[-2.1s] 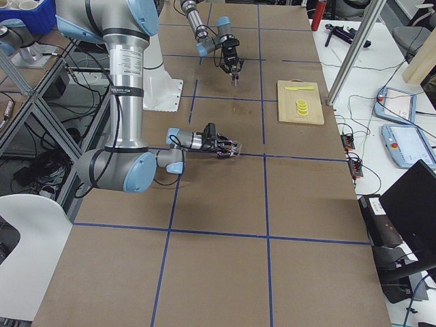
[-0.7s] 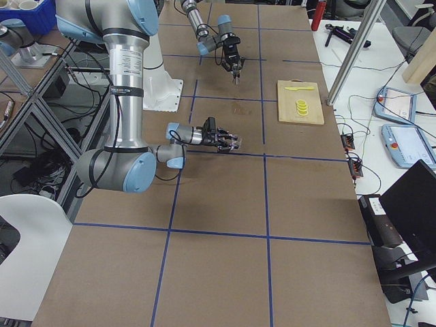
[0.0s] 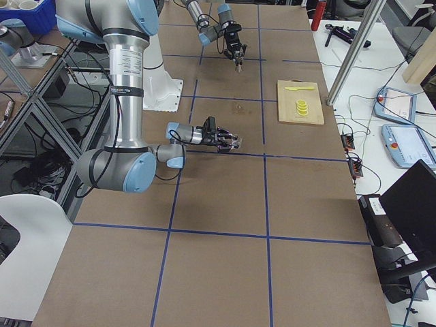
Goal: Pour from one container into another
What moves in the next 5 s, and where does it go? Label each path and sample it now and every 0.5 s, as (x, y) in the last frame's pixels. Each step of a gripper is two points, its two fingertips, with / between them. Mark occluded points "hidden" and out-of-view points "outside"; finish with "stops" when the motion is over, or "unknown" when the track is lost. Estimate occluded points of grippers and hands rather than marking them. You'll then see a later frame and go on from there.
metal jigger: (238, 62) (239, 47) (240, 35) (241, 29) (242, 23) (239, 26) (234, 34) (231, 39) (230, 42) (229, 45) (228, 47)
robot's left gripper: (242, 65)/(239, 66) (245, 50)/(242, 51) (242, 38)/(239, 39) (246, 26)/(244, 27) (246, 25)/(244, 26) (241, 32)/(240, 33) (237, 37)/(236, 38) (234, 43)/(233, 44) (234, 46)/(232, 48) (232, 48)/(231, 50) (231, 50)/(230, 52)

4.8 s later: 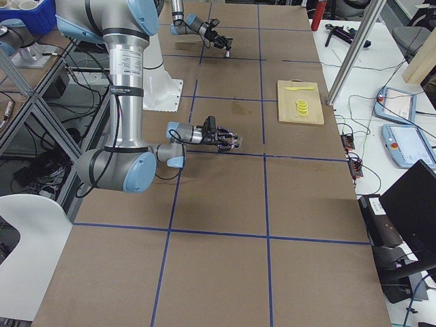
robot's left gripper: (231, 50)/(230, 51) (231, 51)/(229, 52) (231, 51)/(229, 52) (231, 50)/(230, 52) (232, 49)/(229, 52) (232, 46)/(227, 51) (233, 42)/(228, 48) (234, 37)/(228, 42) (233, 31)/(227, 36) (241, 25)/(232, 30) (250, 13)/(241, 19)

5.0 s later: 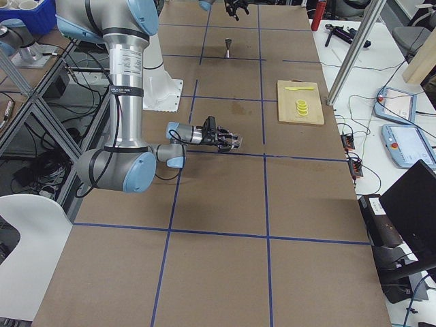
small clear glass cup: (236, 142) (236, 142) (236, 142) (236, 143) (236, 144) (236, 145) (235, 148) (233, 150) (230, 153) stops
robot's left gripper: (250, 14)/(241, 20) (251, 9)/(243, 15) outside/(246, 2) outside outside stops
robot's right gripper: (238, 139)/(239, 146) (238, 139)/(239, 147) (238, 139)/(239, 147) (238, 139)/(239, 147) (238, 139)/(239, 147) (237, 142)/(238, 150) (237, 145)/(238, 153) (234, 148)/(235, 156) (232, 149)/(233, 156) (232, 148)/(233, 156) (229, 145)/(231, 159)

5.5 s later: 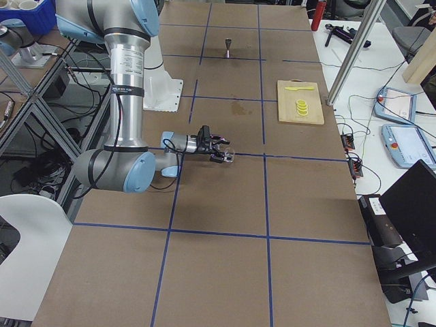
robot's right gripper: (230, 144)/(232, 158) (234, 143)/(236, 157) (242, 139)/(244, 154) (251, 143)/(254, 158) (249, 158)/(255, 176) (239, 176)/(245, 198) (219, 200)/(221, 225) (210, 213)/(211, 237) (212, 211)/(215, 235) stops

